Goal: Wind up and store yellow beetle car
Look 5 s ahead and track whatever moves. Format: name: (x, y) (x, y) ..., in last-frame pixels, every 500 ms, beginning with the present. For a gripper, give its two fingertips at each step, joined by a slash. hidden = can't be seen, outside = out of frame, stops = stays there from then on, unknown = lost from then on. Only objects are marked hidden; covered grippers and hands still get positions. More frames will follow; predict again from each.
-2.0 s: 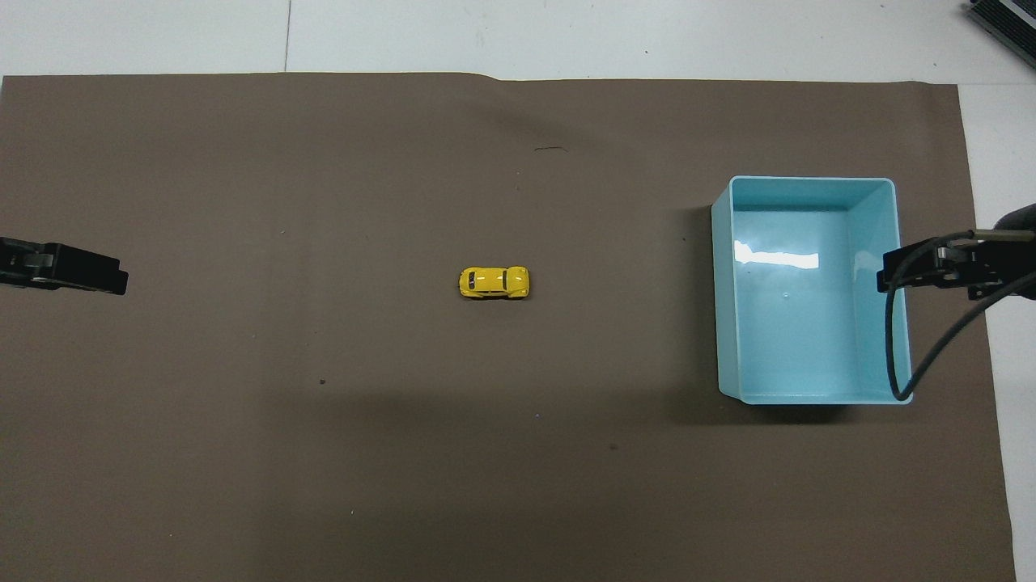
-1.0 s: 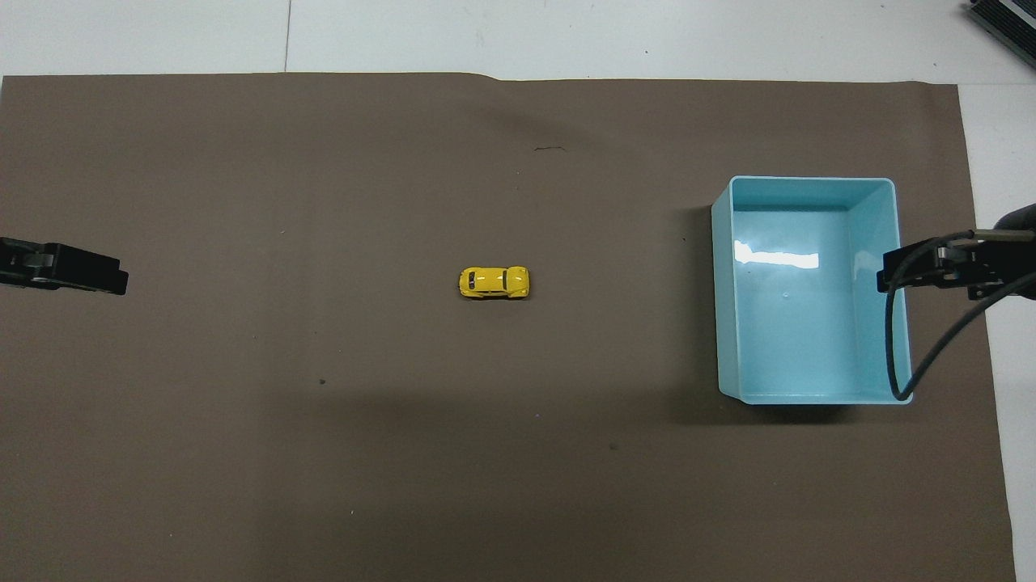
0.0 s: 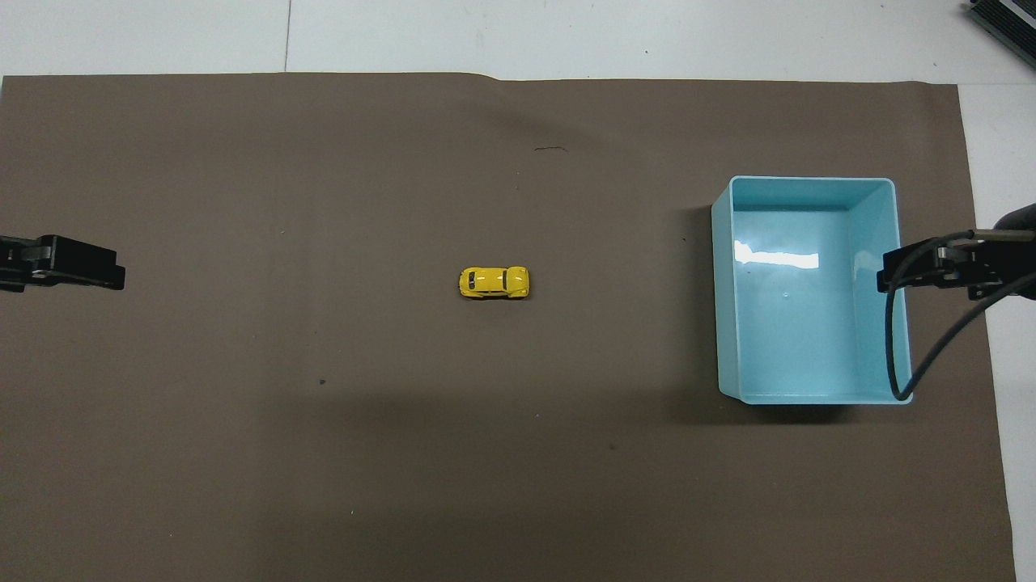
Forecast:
robot's left gripper: (117, 264)/(23, 293) (117, 248)/(45, 315) (173, 209)/(148, 294) (243, 189)/(247, 270) (326, 194)/(330, 269) (404, 216)/(406, 282) (436, 222)/(442, 283) (482, 249)/(487, 305) (484, 242)/(490, 298) (481, 242)/(487, 297) (487, 261)/(488, 286)

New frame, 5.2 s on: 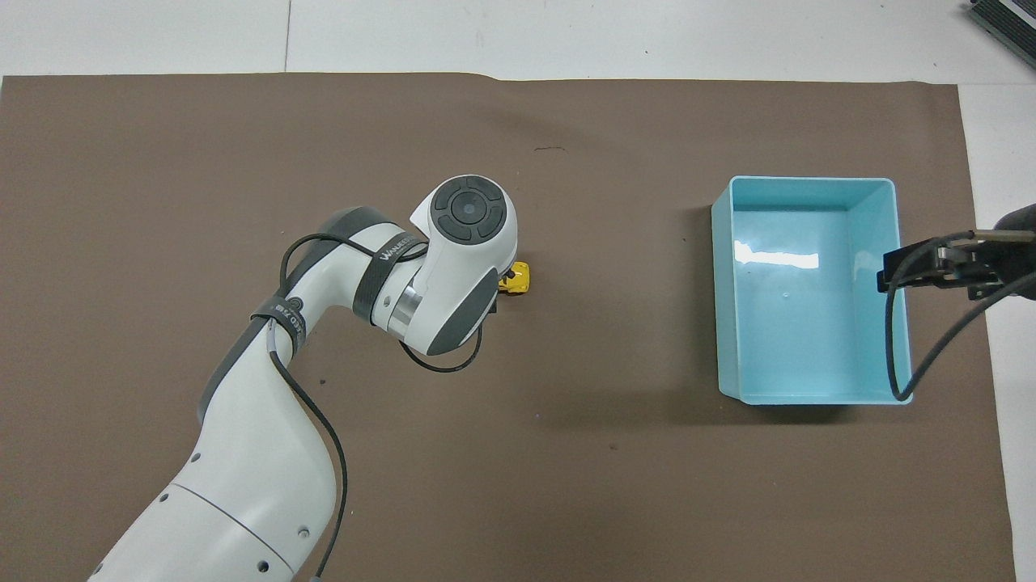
yellow beetle toy car: (495, 278) (477, 276) (436, 272) (403, 272) (401, 272) (407, 271) (571, 258) (677, 247) stops
robot's left gripper: (486, 261)/(487, 285) (468, 259)/(470, 284) (425, 257)/(430, 281) (390, 257)/(394, 281) (388, 256)/(393, 281) (361, 234)/(369, 288) (361, 233)/(370, 287) (361, 229)/(370, 284) (356, 217)/(365, 273) (339, 202)/(343, 263) (280, 193)/(267, 262)

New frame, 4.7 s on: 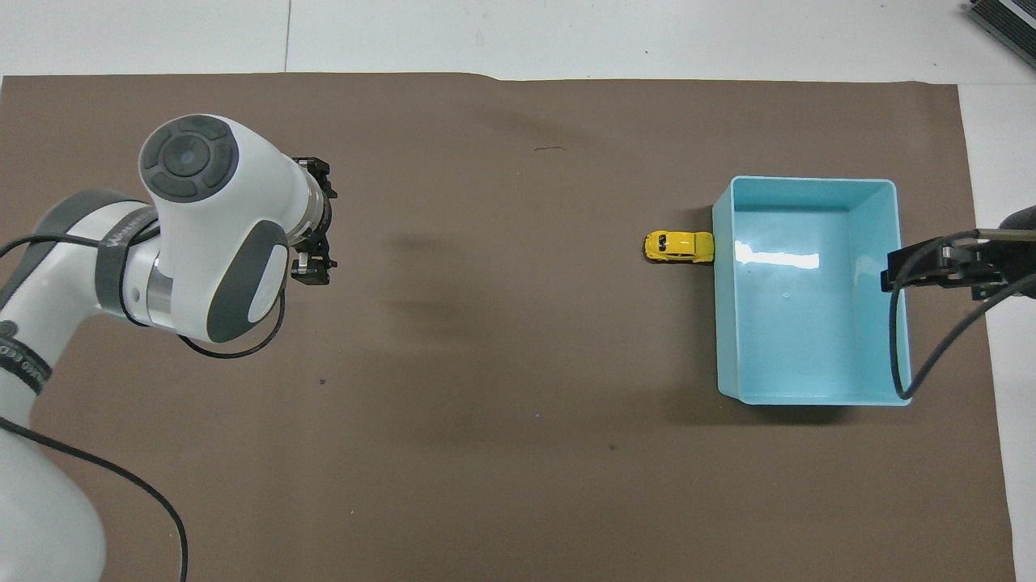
robot's left gripper: (329, 197)/(330, 260) (263, 191)/(244, 262) (241, 193)/(200, 259) (243, 203)/(178, 248) (204, 229)/(125, 246) (127, 270)/(39, 269) (97, 265)/outside (102, 265)/(5, 260) (116, 262)/(25, 261) (106, 261)/(13, 260) (107, 262)/(14, 259)
robot's right gripper: (974, 289)/(889, 282) (946, 275)/(863, 271) (882, 267)/(801, 265) (840, 276)/(765, 251) (801, 275)/(742, 229) (751, 275)/(718, 213) (727, 274)/(707, 209) (710, 271)/(697, 209) (690, 269)/(679, 213) (683, 275)/(673, 221) (680, 280)/(670, 232)

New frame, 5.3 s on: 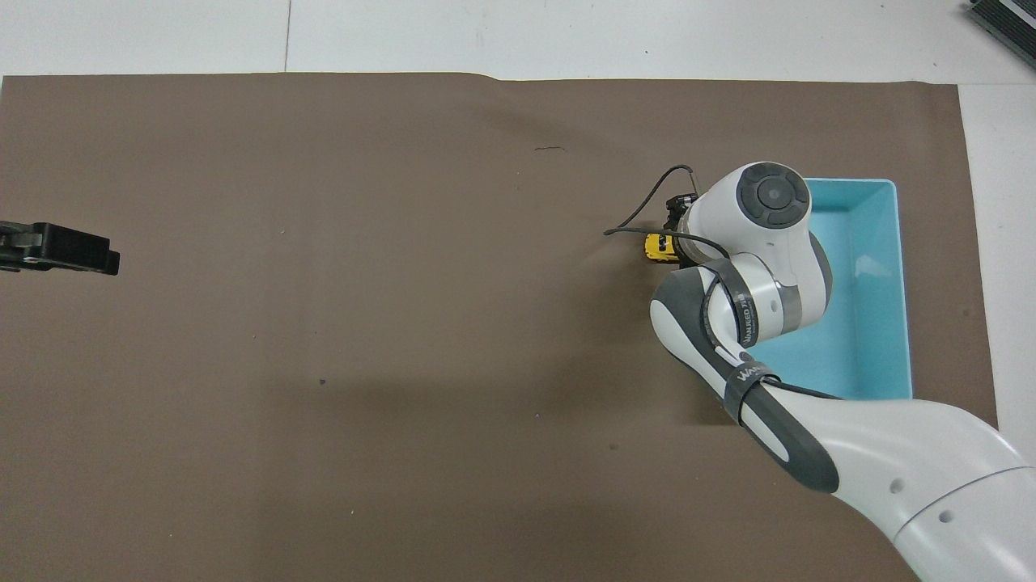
yellow beetle toy car: (680, 247) (676, 252) (676, 244) (685, 241) (707, 246) (714, 245) (806, 240) (832, 247) (831, 251) (820, 271) (805, 289)
robot's right gripper: (678, 268)/(671, 241) (675, 268)/(668, 241) (672, 258)/(663, 230) (691, 258)/(676, 228) (717, 261)/(694, 233) (758, 260)/(728, 239) (821, 249)/(786, 238) (846, 259)/(811, 254) (842, 266)/(807, 264) (830, 283)/(798, 281) (815, 296)/(786, 295)

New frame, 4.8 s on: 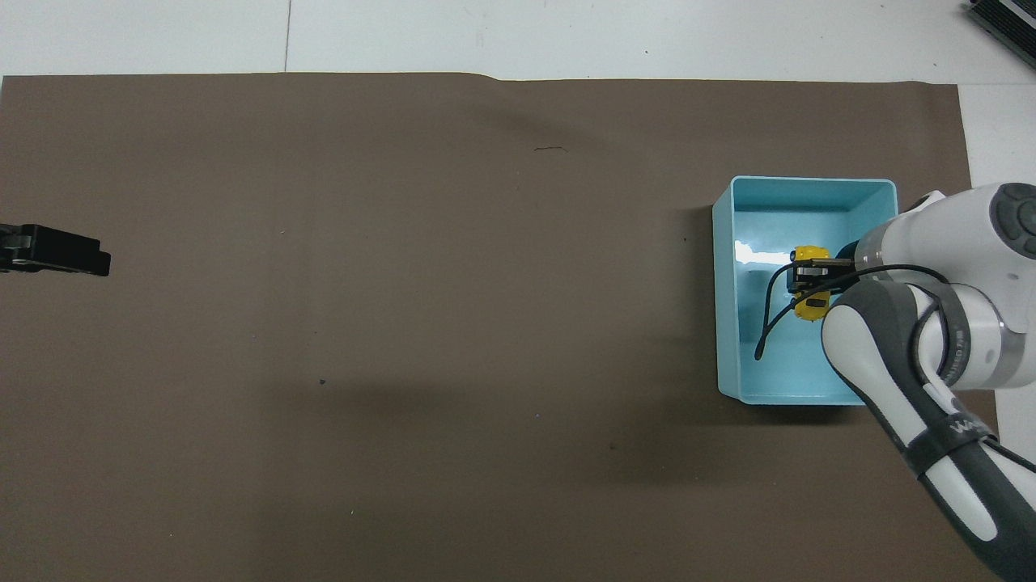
yellow beetle toy car: (811, 283) (795, 299) (788, 302) stops
robot's right gripper: (818, 291)/(788, 289) (806, 304)/(777, 303) (797, 307)/(769, 306) (814, 302)/(760, 301) (838, 280)/(779, 279) (842, 277)/(777, 277) (882, 269)/(809, 269) (924, 288)/(843, 287) (962, 298)/(873, 297) stops

